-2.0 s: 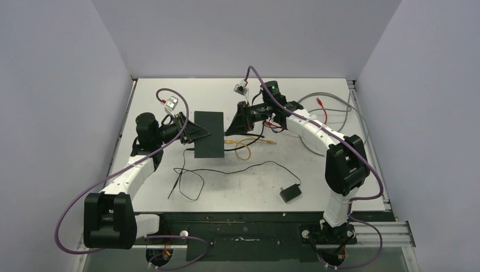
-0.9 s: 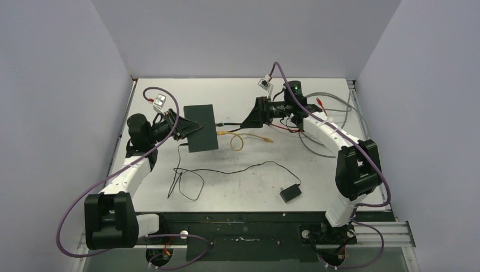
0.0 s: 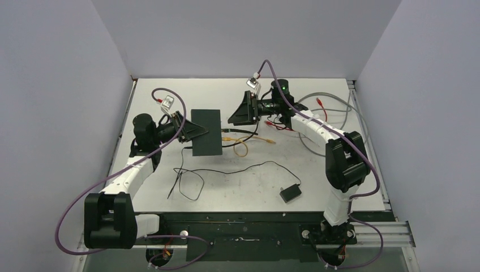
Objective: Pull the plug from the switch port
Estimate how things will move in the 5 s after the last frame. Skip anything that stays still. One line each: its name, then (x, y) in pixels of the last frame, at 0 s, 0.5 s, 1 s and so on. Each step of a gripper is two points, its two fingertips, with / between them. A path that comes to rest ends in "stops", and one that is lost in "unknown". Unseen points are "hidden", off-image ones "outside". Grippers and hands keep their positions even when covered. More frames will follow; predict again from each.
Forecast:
robot's left gripper: (207, 130)/(208, 129) (208, 131)/(209, 129) (208, 130)/(209, 128) (209, 129)/(209, 128) (209, 130)/(210, 128) (210, 134)/(210, 132) (208, 132)/(209, 130) (208, 132)/(208, 130) (207, 130)/(207, 129) (200, 123)/(200, 122) (201, 123)/(201, 122)
robot's right gripper: (228, 121)/(233, 123) (225, 125)/(227, 128) (223, 130)/(225, 132) (223, 130)/(223, 131) (224, 132)/(225, 132) (226, 136)/(227, 135) (225, 135)/(227, 134) (226, 134)/(227, 133) (225, 133)/(226, 132) (233, 117)/(238, 117) (222, 115)/(225, 120)

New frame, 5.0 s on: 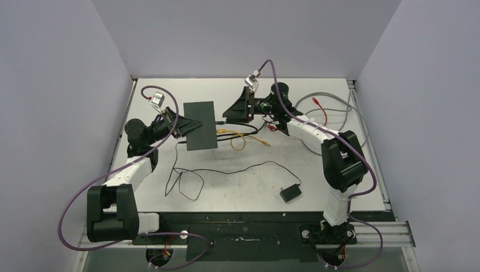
dark grey network switch: (200, 125) (200, 126) (201, 127) (201, 128) (201, 129) (202, 128) (202, 121) (201, 117) (199, 116) (197, 116) (198, 119)
robot's left gripper: (201, 123)/(201, 122) (201, 123)/(201, 122) (202, 124)/(202, 122) (202, 125)/(202, 123) (202, 126)/(202, 124) (203, 126)/(203, 124) (202, 115)/(202, 114) (205, 114)/(204, 113) (205, 114)/(204, 113) (196, 110)/(195, 109) (199, 116)/(199, 115)
robot's right gripper: (223, 115)/(226, 120) (219, 118)/(221, 122) (216, 123)/(219, 125) (217, 125)/(219, 126) (218, 127)/(219, 127) (219, 127)/(220, 126) (220, 116)/(221, 115) (224, 115)/(225, 114) (225, 115)/(226, 114) (245, 105)/(246, 105) (229, 105)/(238, 104)

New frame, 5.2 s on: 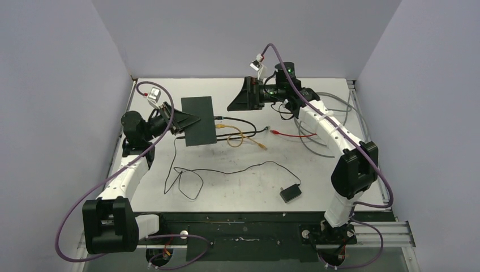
robot's left gripper: (200, 119)/(200, 117) (201, 123)/(201, 120) (207, 128)/(207, 125) (207, 128)/(208, 125) (207, 128)/(208, 125) (207, 126)/(207, 123) (207, 127)/(207, 124) (207, 127)/(208, 124) (207, 127)/(207, 125) stops
robot's right gripper: (228, 109)/(237, 108) (223, 113)/(231, 119) (220, 121)/(226, 127) (220, 126)/(222, 130) (220, 124)/(223, 129) (222, 122)/(223, 126) (223, 125)/(224, 128) (223, 126)/(225, 129) (224, 128)/(225, 129) (226, 133)/(227, 133) (227, 132)/(228, 131)

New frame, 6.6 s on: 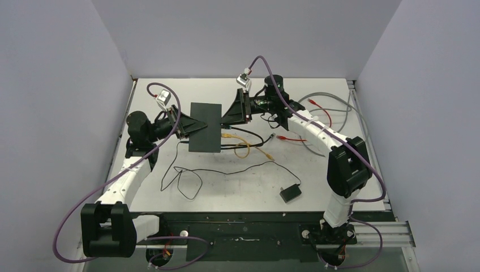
dark grey network switch: (205, 128) (205, 126) (205, 124) (204, 123) (204, 121) stops
robot's left gripper: (207, 125)/(207, 123) (206, 125)/(206, 123) (206, 124)/(206, 122) (206, 121)/(206, 119) (206, 119)/(205, 117) (205, 114)/(204, 113) stops

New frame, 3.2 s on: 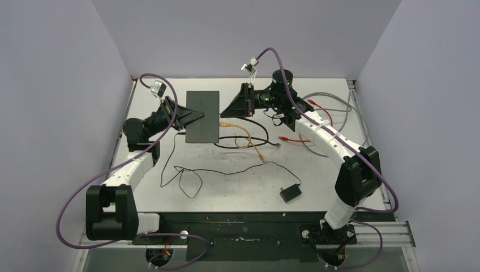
dark grey network switch: (203, 117) (204, 118) (205, 118) (205, 118) (205, 118) (203, 120) (206, 124) (209, 126) (209, 125) stops
yellow ethernet cable: (244, 140) (244, 140) (244, 141) (245, 142) (243, 142) (238, 144) (236, 149) (237, 152) (238, 151) stops
robot's left gripper: (204, 114)/(203, 112) (205, 115)/(203, 114) (205, 115)/(204, 113) (205, 115)/(204, 113) (205, 115)/(204, 112) (199, 111)/(200, 111) (207, 123)/(209, 122) (211, 119)/(213, 119) stops
robot's right gripper: (222, 115)/(222, 115) (224, 117)/(224, 117) (225, 117)/(226, 116) (227, 117)/(228, 116) (229, 116)/(230, 116) (243, 107)/(251, 107) (241, 115)/(249, 114) (232, 124)/(237, 123) (231, 121)/(234, 120) (229, 123)/(230, 122) (228, 123)/(229, 123)

